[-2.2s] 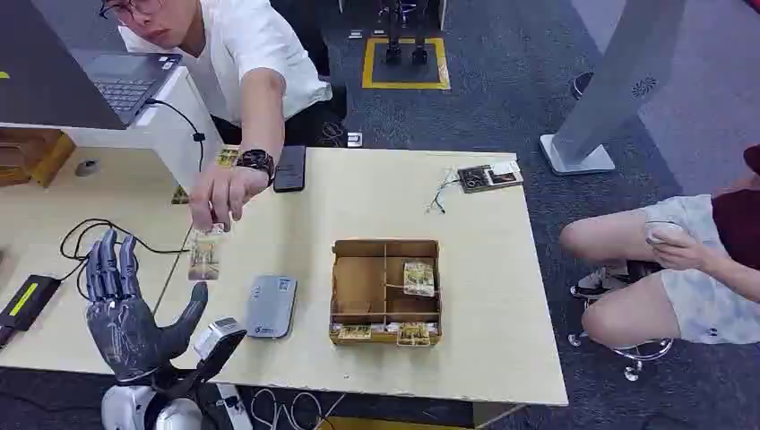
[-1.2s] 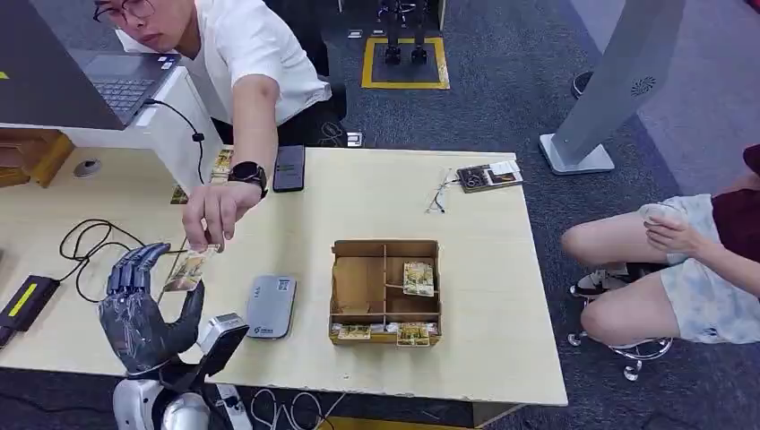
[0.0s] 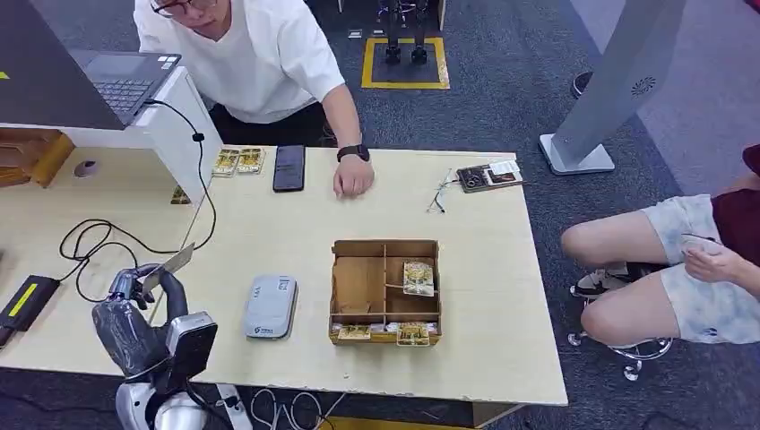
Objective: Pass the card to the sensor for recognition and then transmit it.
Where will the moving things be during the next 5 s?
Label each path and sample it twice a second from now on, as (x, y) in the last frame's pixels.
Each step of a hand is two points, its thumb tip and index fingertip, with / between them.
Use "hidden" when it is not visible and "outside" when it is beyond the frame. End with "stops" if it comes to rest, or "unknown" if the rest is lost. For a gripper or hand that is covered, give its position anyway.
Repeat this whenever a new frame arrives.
pale picture card: (167, 268) (209, 290) (220, 305) (232, 320) (239, 322) (243, 316) (255, 311) (267, 312) (274, 316) stops
white handheld controller: (702, 246) (710, 251) (695, 252) (680, 254) (659, 250) (633, 243) (622, 244) (620, 252) (620, 258) stops
five-fingered robot hand: (164, 274)/(156, 267) (204, 296)/(200, 287) (221, 311)/(218, 301) (237, 325)/(236, 315) (244, 327)/(244, 317) (245, 319)/(244, 310) (255, 312)/(252, 303) (272, 314)/(269, 303) (283, 319)/(281, 307) stops
human hand on the right: (696, 241)/(685, 248) (703, 246)/(692, 252) (690, 248)/(679, 254) (676, 250)/(666, 257) (656, 247)/(645, 253) (630, 240)/(619, 245) (619, 242)/(609, 247) (619, 249)/(609, 255) (619, 255)/(609, 262) stops

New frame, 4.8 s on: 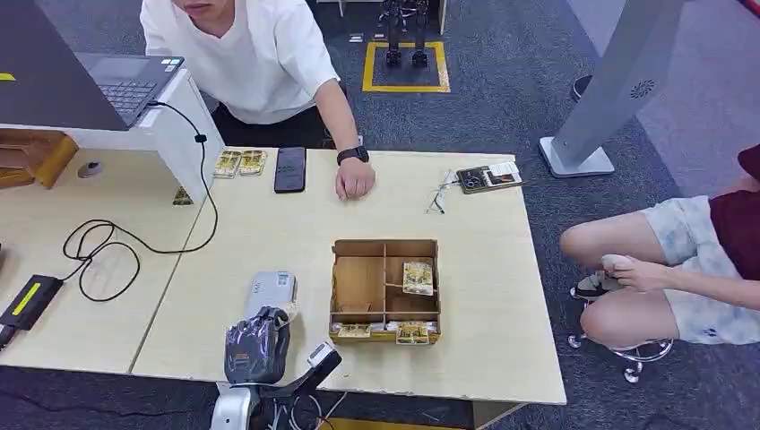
pale picture card: (275, 317) (279, 315) (277, 309) (256, 291) (238, 277) (234, 251) (239, 204) (236, 158) (226, 162) stops
white handheld controller: (620, 264) (621, 263) (627, 248) (635, 226) (621, 215) (610, 193) (632, 178) (678, 177) (716, 188) (726, 201) (709, 205)
five-fingered robot hand: (284, 323)/(283, 312) (287, 321)/(284, 311) (283, 315)/(280, 304) (253, 295)/(249, 286) (237, 279)/(233, 271) (233, 255)/(227, 246) (250, 238)/(225, 213) (280, 245)/(227, 190) (299, 268)/(252, 208) (321, 313)/(280, 253) (341, 361)/(323, 299)
human hand on the left: (337, 189)/(343, 200) (331, 189)/(336, 203) (294, 183)/(302, 213) (266, 169)/(273, 211) (246, 186)/(252, 232) (244, 209)/(244, 241) (243, 190)/(237, 200) (245, 146)/(234, 150) (248, 140)/(240, 146) (258, 126)/(252, 131) outside
human hand on the right: (619, 260)/(609, 267) (620, 259)/(610, 266) (628, 244)/(617, 252) (634, 223)/(622, 228) (619, 212)/(607, 217) (611, 189)/(594, 195) (636, 173)/(615, 181) (677, 174)/(660, 181) (713, 184)/(698, 192) (723, 196)/(708, 202) (706, 199)/(692, 202)

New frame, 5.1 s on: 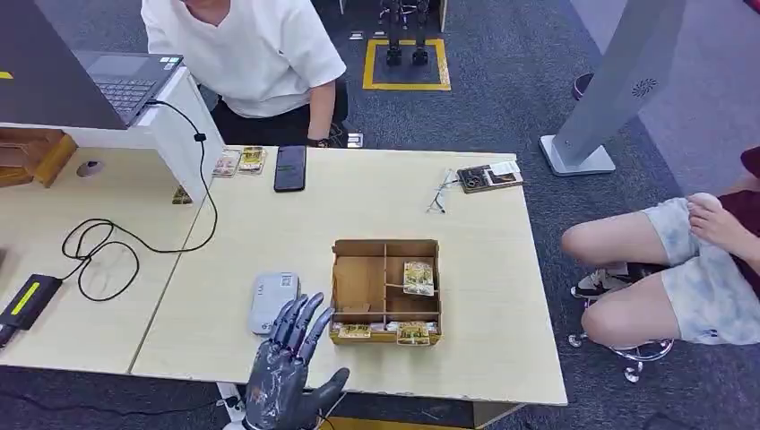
yellow picture card: (354, 333) (354, 333) (354, 333) (354, 333) (354, 335) (355, 340) (358, 345) (362, 352) hidden hidden hidden
white handheld controller: (705, 205) (690, 202) (678, 203) (673, 209) (671, 216) (672, 223) (677, 224) (685, 224) (700, 223) (724, 217) (725, 210)
five-fingered robot hand: (346, 371)/(331, 309) (348, 375)/(360, 321) (343, 371)/(353, 317) (337, 368)/(342, 312) (337, 363)/(340, 322) (335, 354)/(335, 340) (331, 356)/(332, 344) (318, 343)/(324, 333) (303, 325)/(302, 305) (301, 332)/(278, 287) (325, 356)/(309, 309)
human hand on the right: (703, 200)/(689, 202) (686, 196)/(671, 195) (677, 198)/(660, 198) (671, 204)/(655, 207) (669, 211)/(654, 214) (670, 218)/(654, 221) (674, 219)/(659, 222) (683, 219)/(668, 222) (698, 219)/(683, 224) (723, 213)/(708, 222) (723, 205)/(709, 213)

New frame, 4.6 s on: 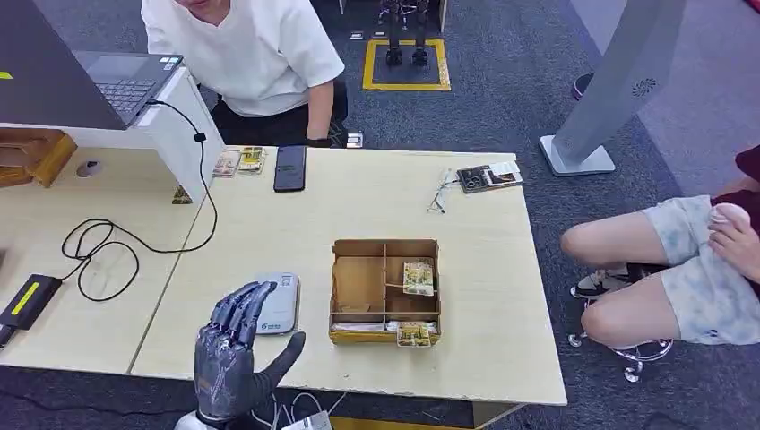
white handheld controller: (729, 216) (724, 208) (717, 201) (706, 195) (695, 189) (687, 183) (684, 185) (682, 189) (684, 192) (680, 195) (697, 226)
five-fingered robot hand: (300, 334)/(273, 284) (331, 361)/(318, 315) (354, 377)/(353, 332) (367, 374)/(375, 326) (380, 371)/(397, 320) (395, 367)/(418, 314) (406, 363)/(428, 310) (397, 359)/(417, 304) (363, 349)/(379, 295) (341, 341)/(344, 284) (356, 342)/(342, 279)
human hand on the right: (728, 211)/(712, 222) (722, 203)/(708, 210) (714, 196)/(701, 200) (704, 189)/(690, 193) (694, 183)/(680, 186) (686, 177)/(672, 179) (683, 180)/(669, 182) (682, 184)/(668, 187) (683, 188)/(669, 191) (679, 190)/(665, 192) (695, 221)/(681, 225)

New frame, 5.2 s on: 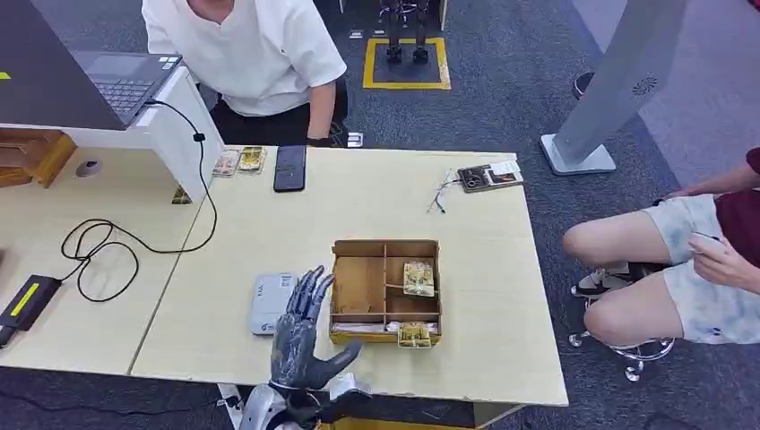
white handheld controller: (707, 242) (704, 240) (709, 228) (713, 216) (717, 204) (706, 198) (698, 193) (692, 188) (685, 189) stops
five-fingered robot hand: (359, 344)/(331, 277) (328, 335)/(286, 276) (334, 337)/(297, 276) (340, 338)/(308, 276) (347, 340)/(319, 276) (379, 363)/(370, 297) (400, 377)/(405, 311) (414, 387)/(429, 321) (410, 377)/(428, 315) (405, 371)/(423, 312) (404, 358)/(412, 336)
human hand on the right: (704, 238)/(690, 241) (702, 235)/(688, 238) (706, 223)/(692, 228) (710, 211)/(696, 219) (714, 200)/(701, 210) (703, 194)/(690, 196) (695, 188)/(682, 187) (690, 183)/(677, 182) (683, 185)/(669, 184) (683, 187)/(668, 189) (684, 189)/(670, 191)

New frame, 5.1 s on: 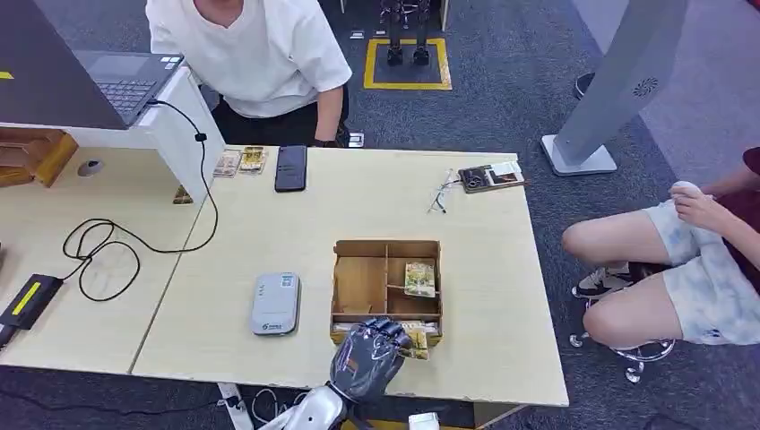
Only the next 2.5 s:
yellow picture card: (413, 341) hidden hidden hidden hidden (306, 190)
white handheld controller: (686, 194) (689, 189) (695, 172) (681, 160) (662, 151) (643, 142)
five-fingered robot hand: (404, 355)/(410, 342) (404, 352)/(410, 339) (406, 354)/(413, 341) (378, 312)/(381, 300) (343, 260)/(341, 248) (309, 208)/(300, 196)
human hand on the left: outside outside (296, 105)/(297, 120) (301, 127)/(301, 141) (308, 154)/(305, 166) (315, 182)/(310, 192)
human hand on the right: (684, 189)/(671, 191) (687, 184)/(674, 185) (693, 169)/(679, 170) (680, 158)/(666, 159) (662, 149)/(647, 150) (644, 141)/(628, 141)

